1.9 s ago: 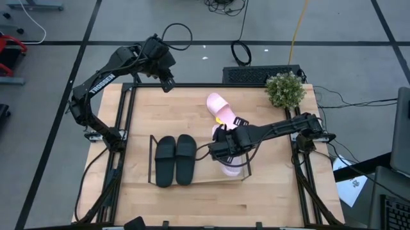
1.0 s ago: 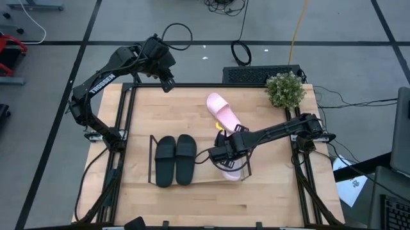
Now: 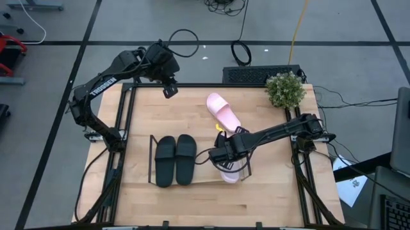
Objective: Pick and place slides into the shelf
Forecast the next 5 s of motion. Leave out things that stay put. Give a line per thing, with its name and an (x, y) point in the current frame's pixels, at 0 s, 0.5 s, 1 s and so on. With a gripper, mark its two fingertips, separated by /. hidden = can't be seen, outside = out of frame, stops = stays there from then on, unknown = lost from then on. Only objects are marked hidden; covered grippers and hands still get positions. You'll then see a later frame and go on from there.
pink slide sandal: (227, 157) (229, 156) (229, 155) (229, 155) (229, 155) (231, 156) (232, 156) (234, 157) stops
wooden shelf with metal frame: (199, 159) (199, 159) (199, 159) (200, 159) (202, 157) (204, 156) (206, 156) (208, 155) (209, 155) stops
black slide sandal: (165, 161) (165, 161) (165, 161) (166, 161) (167, 160) (169, 159) (171, 158) (172, 158) stops
black slide sandal: (186, 159) (186, 159) (186, 159) (186, 159) (188, 157) (190, 157) (191, 156) (193, 156) stops
robot's right gripper: (232, 146)/(232, 146) (233, 143)/(233, 143) (233, 142)/(233, 142) (232, 145)/(232, 145) (232, 146)/(232, 146) (237, 146)/(237, 146) (237, 148)/(237, 148) (234, 150)/(235, 149) (235, 150)/(236, 150) (240, 147)/(240, 147) (240, 149)/(240, 147)

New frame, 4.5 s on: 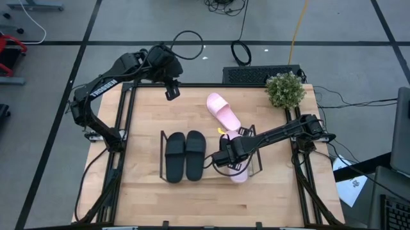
robot's right gripper: (240, 147)/(240, 147) (240, 149)/(240, 147) (240, 152)/(241, 146) (240, 155)/(242, 147) (240, 156)/(243, 149) (235, 164)/(239, 156) (224, 161)/(227, 153) (220, 156)/(222, 148) (223, 158)/(225, 150) (222, 162)/(223, 154) (226, 170)/(226, 162)

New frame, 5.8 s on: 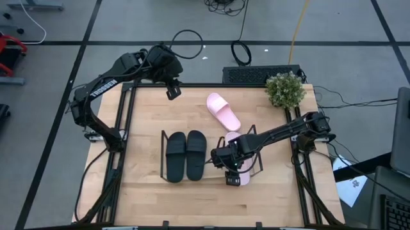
robot's left gripper: (179, 76)/(181, 82) (180, 78)/(182, 84) (181, 80)/(183, 86) (181, 80)/(183, 86) (181, 80)/(183, 86) (181, 80)/(183, 86) (181, 79)/(183, 86) (183, 77)/(187, 83) (203, 84)/(207, 89) (211, 83)/(214, 85) (214, 97)/(217, 98)
robot's right gripper: (228, 179)/(228, 171) (227, 180)/(227, 172) (229, 180)/(230, 172) (232, 179)/(233, 171) (234, 177)/(234, 169) (222, 166)/(223, 158) (223, 108)/(225, 99) (234, 94)/(234, 85) (234, 97)/(233, 89) (240, 85)/(242, 76) (242, 83)/(244, 74)

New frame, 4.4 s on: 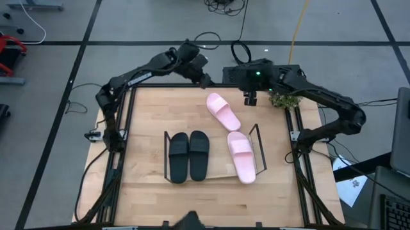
robot's left gripper: (211, 82)/(214, 84) (213, 96)/(217, 97) (213, 100)/(217, 101) (212, 101)/(216, 102) (212, 104)/(216, 104) (212, 103)/(215, 103) (212, 103)/(216, 103) (212, 103)/(216, 104) stops
robot's right gripper: (238, 87)/(239, 79) (243, 82)/(245, 72) (239, 87)/(241, 78) (237, 91)/(238, 82) stops

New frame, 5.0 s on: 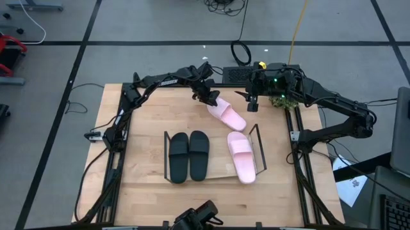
robot's left gripper: (214, 106)/(217, 106) (217, 106)/(219, 106) (217, 103)/(220, 103) (220, 101)/(223, 101) (215, 66)/(217, 67) (175, 19)/(172, 24) (199, 34)/(195, 35) (221, 52)/(220, 50) (227, 86)/(228, 83) (223, 96)/(224, 94) (220, 103)/(223, 101)

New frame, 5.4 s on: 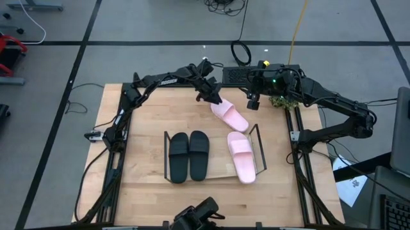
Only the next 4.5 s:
robot's left gripper: (219, 104)/(222, 103) (219, 104)/(222, 103) (219, 102)/(222, 102) (217, 102)/(220, 101) (218, 103)/(220, 103) (218, 104)/(220, 104) (220, 102)/(222, 102) (226, 97)/(228, 97) (225, 69)/(226, 69) (204, 45)/(205, 49)

